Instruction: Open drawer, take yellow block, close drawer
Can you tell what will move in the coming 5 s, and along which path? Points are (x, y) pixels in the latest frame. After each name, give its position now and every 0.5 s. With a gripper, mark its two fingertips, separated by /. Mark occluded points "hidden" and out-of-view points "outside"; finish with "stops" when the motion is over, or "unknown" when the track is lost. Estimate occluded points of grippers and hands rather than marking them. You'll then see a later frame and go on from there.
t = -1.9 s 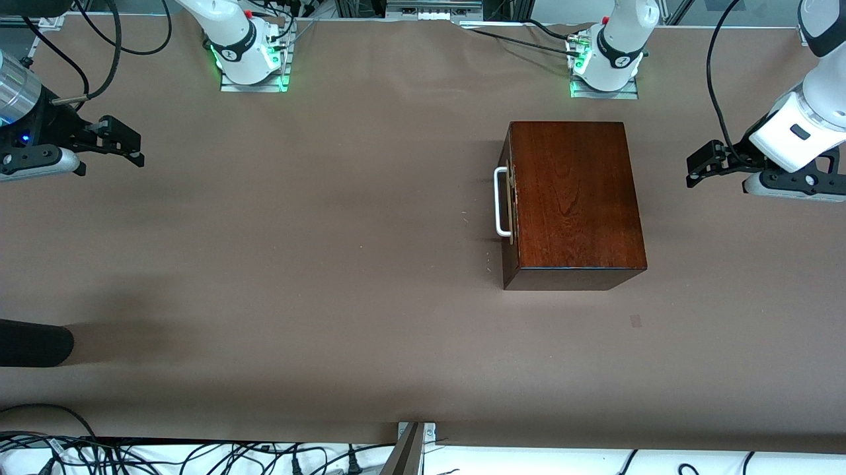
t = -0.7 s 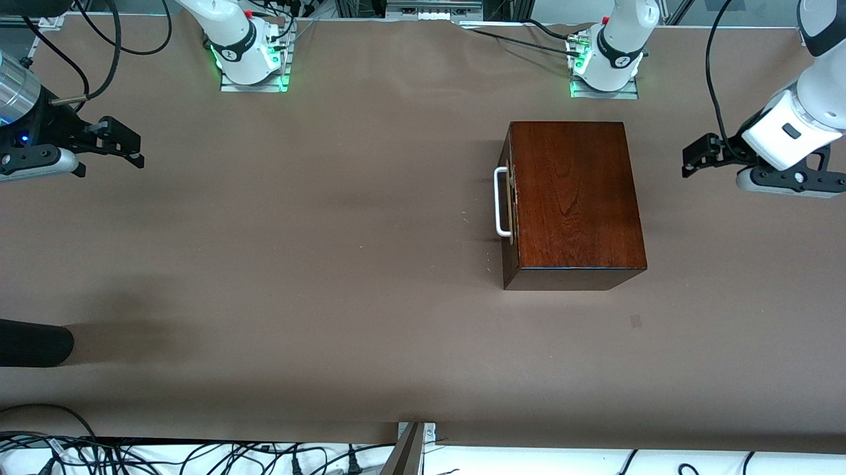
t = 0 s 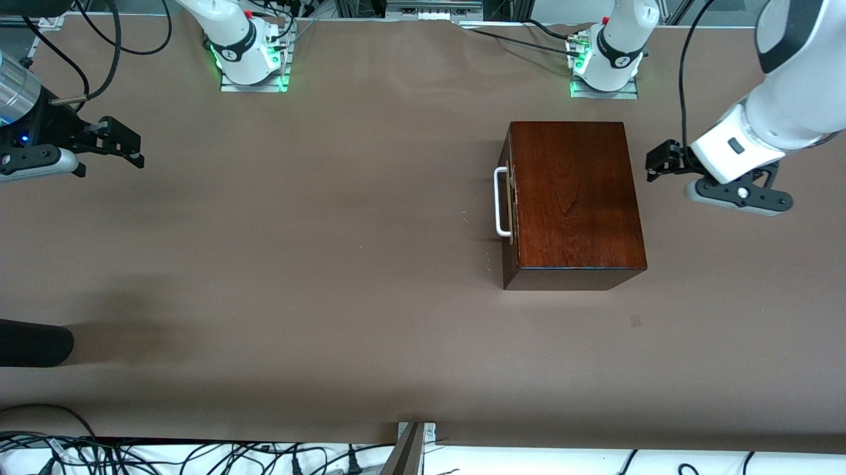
wooden drawer with white handle: (567, 205) (567, 205) (567, 205) (567, 205) (567, 205) (567, 205) (567, 205) (564, 205) (561, 205) (549, 205) (541, 205)
robot's left gripper: (651, 175)/(702, 185) (636, 167)/(686, 179) (558, 153)/(607, 159) (480, 169)/(524, 173) (455, 187)/(494, 189) (468, 200)/(506, 201) (470, 207)/(507, 205) (462, 208)/(497, 205) (458, 211)/(494, 207) (437, 213)/(472, 208) (437, 214)/(472, 208)

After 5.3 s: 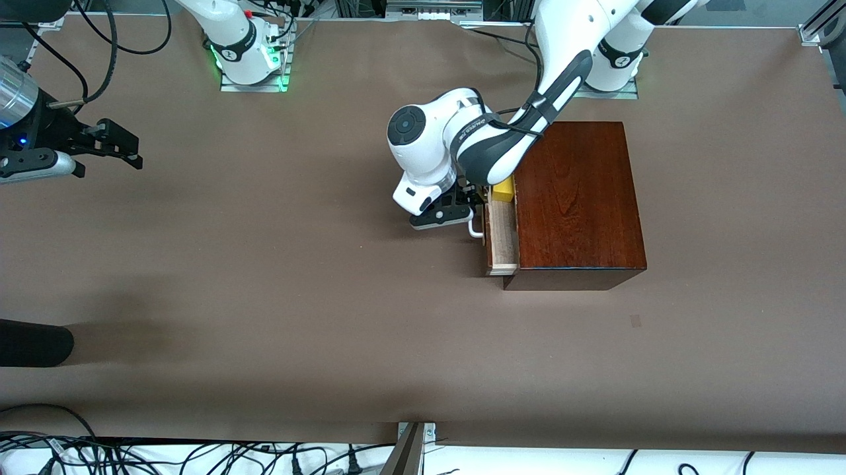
robot's left gripper: (436, 215)/(472, 208) (427, 207)/(464, 200) (472, 171)/(518, 166) (581, 171)/(635, 178) (667, 182)/(719, 197) (656, 181)/(707, 192) (660, 176)/(712, 187) (665, 159)/(717, 170) (673, 154)/(725, 165) (667, 131)/(718, 142) (661, 132)/(712, 143)
robot's right gripper: (86, 172)/(139, 165) (86, 172)/(139, 165) (86, 172)/(139, 165) (132, 170)/(183, 156) (242, 171)/(285, 146) (373, 166)/(402, 132) (456, 176)/(471, 141) (491, 181)/(497, 148) (495, 188)/(498, 156) (497, 190)/(500, 159) (498, 194)/(499, 171)

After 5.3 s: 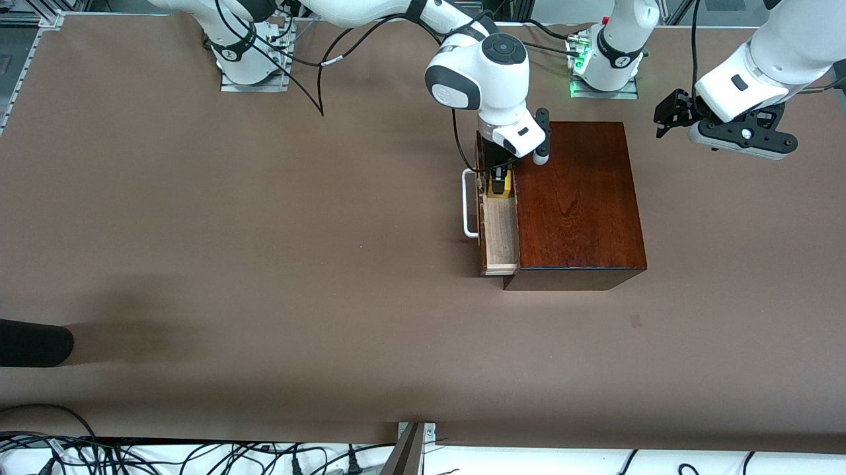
yellow block: (498, 183) (498, 183) (497, 180) (488, 176) (462, 177) (394, 219) (305, 245) (235, 240) (215, 229) (233, 228) (244, 227)
robot's left gripper: (661, 132)/(712, 144) (660, 133)/(711, 145) (660, 136)/(711, 148) (663, 138)/(714, 149) (666, 141)/(717, 152) (662, 141)/(713, 152) (661, 151)/(712, 163) (643, 151)/(693, 165) (538, 133)/(578, 161) (436, 155)/(465, 188) (429, 179)/(435, 217)
robot's right gripper: (498, 193)/(500, 174) (497, 193)/(498, 175) (498, 190)/(498, 171) (492, 181)/(493, 161) (461, 179)/(468, 156) (378, 233)/(393, 208) (292, 254)/(313, 230) (205, 253)/(231, 233) (187, 229)/(213, 217) (215, 231)/(238, 226) (232, 227)/(253, 224)

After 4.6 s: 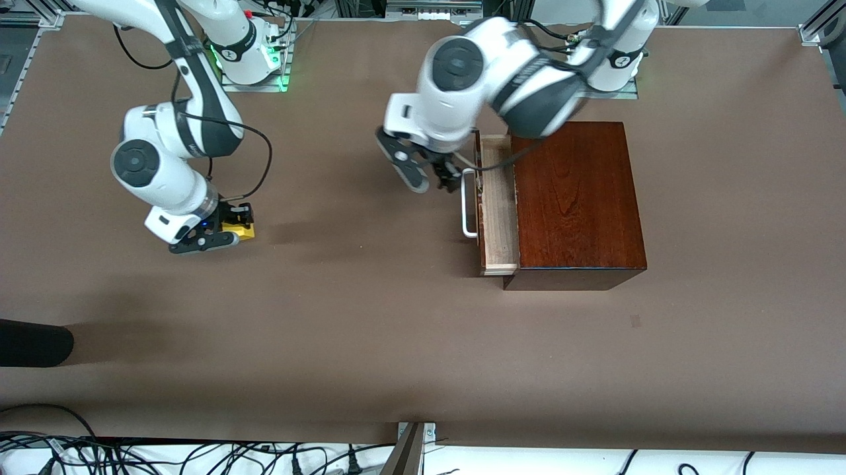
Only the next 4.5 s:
wooden drawer with white handle: (537, 205) (537, 205) (544, 205) (554, 205) (564, 205) stops
robot's left gripper: (419, 151)/(443, 185) (440, 188)/(442, 225) (472, 185)/(472, 222) (489, 183)/(489, 221) (488, 167)/(494, 207) (548, 154)/(576, 192) (597, 171)/(635, 206) (636, 166)/(685, 196) (656, 180)/(711, 194) (688, 159)/(744, 166)
robot's right gripper: (223, 229)/(245, 226) (233, 228)/(254, 226) (230, 229)/(257, 225) (188, 226)/(229, 219) (127, 196)/(179, 188) (116, 189)/(170, 181) (126, 184)/(177, 175) (114, 178)/(167, 170) stops

